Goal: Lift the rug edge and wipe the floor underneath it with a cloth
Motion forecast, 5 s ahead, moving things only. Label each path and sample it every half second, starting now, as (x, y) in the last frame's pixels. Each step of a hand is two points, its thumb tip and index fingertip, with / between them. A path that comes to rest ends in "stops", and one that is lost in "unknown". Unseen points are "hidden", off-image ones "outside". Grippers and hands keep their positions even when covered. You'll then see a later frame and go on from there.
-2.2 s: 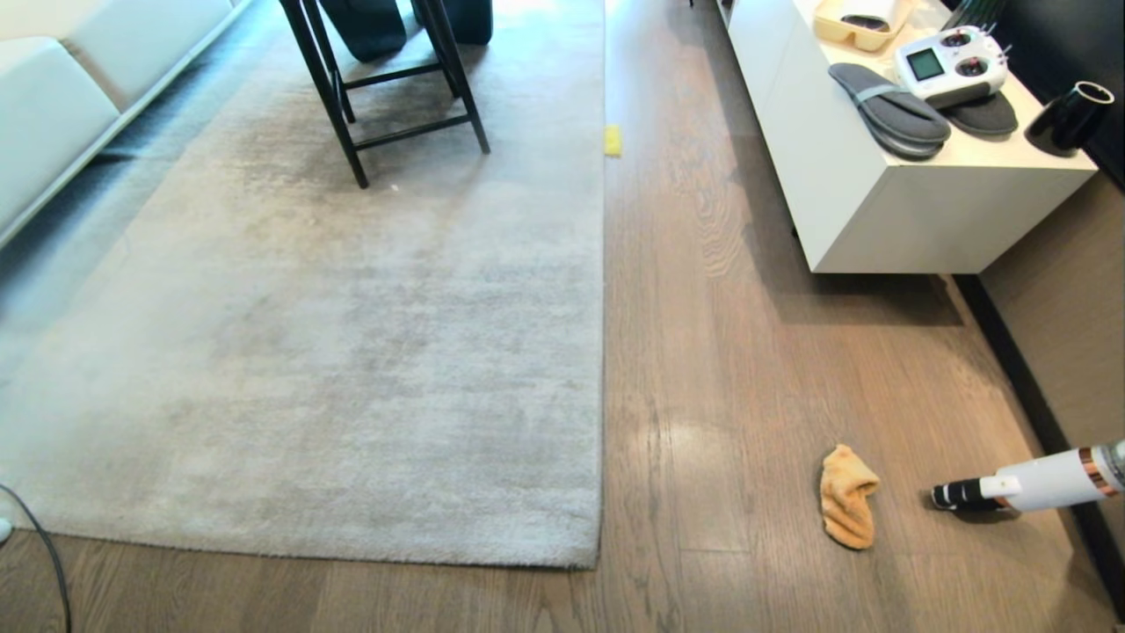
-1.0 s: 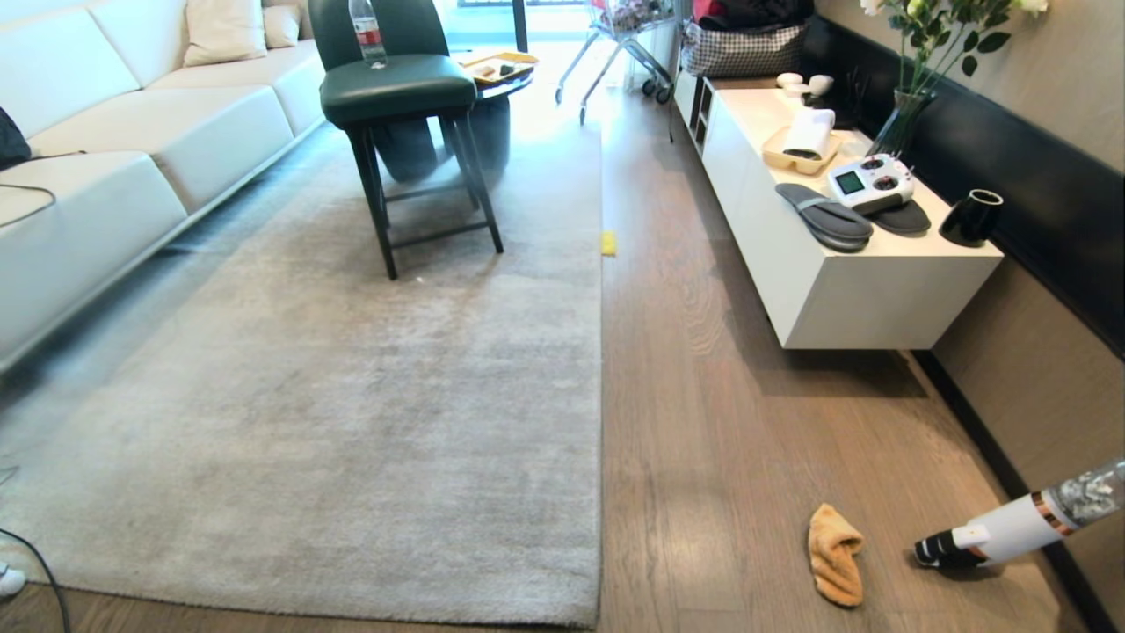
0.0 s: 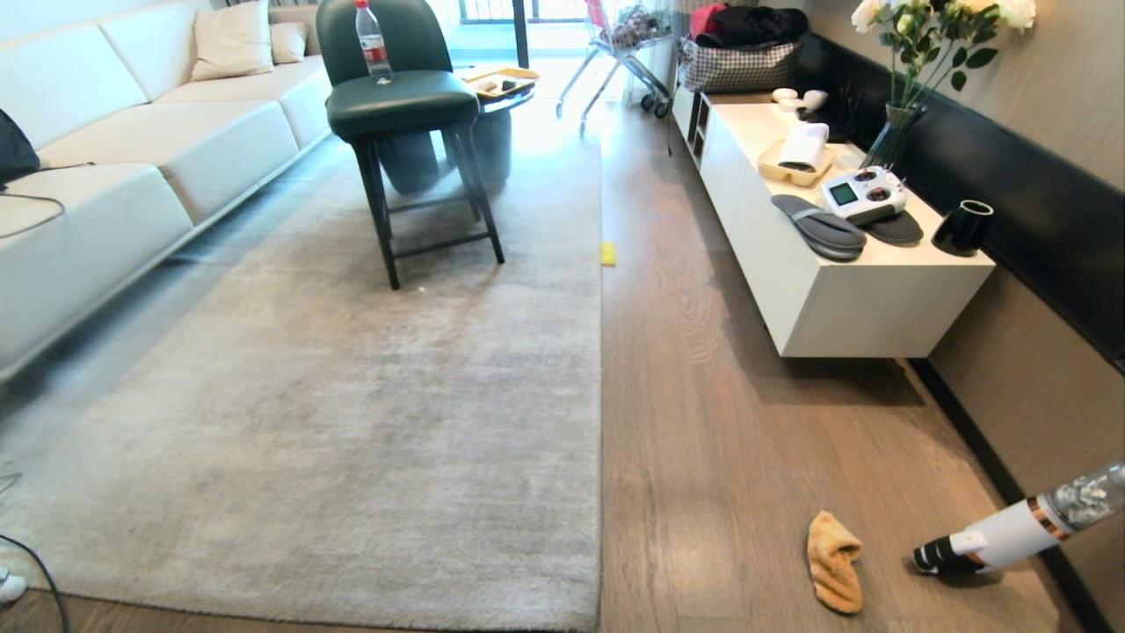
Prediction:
human hand: outside outside outside outside outside (207, 172)/(207, 213) (350, 164)/(345, 200) (453, 161)/(448, 189) (481, 167)/(482, 185) (495, 169)/(498, 184) (501, 170)/(502, 185)

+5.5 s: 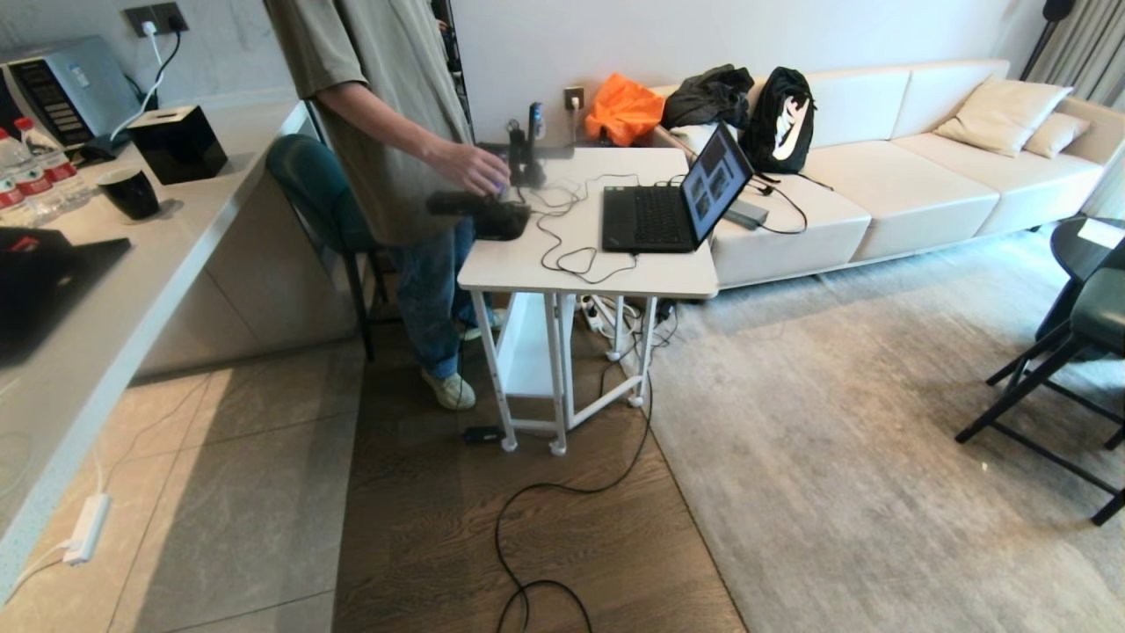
human hand: (506, 171)/(506, 186) (506, 171)/(506, 188) (505, 174)/(505, 191) (504, 174)/(504, 192) (354, 199)/(357, 215) (139, 259)/(147, 275) outside outside outside outside outside

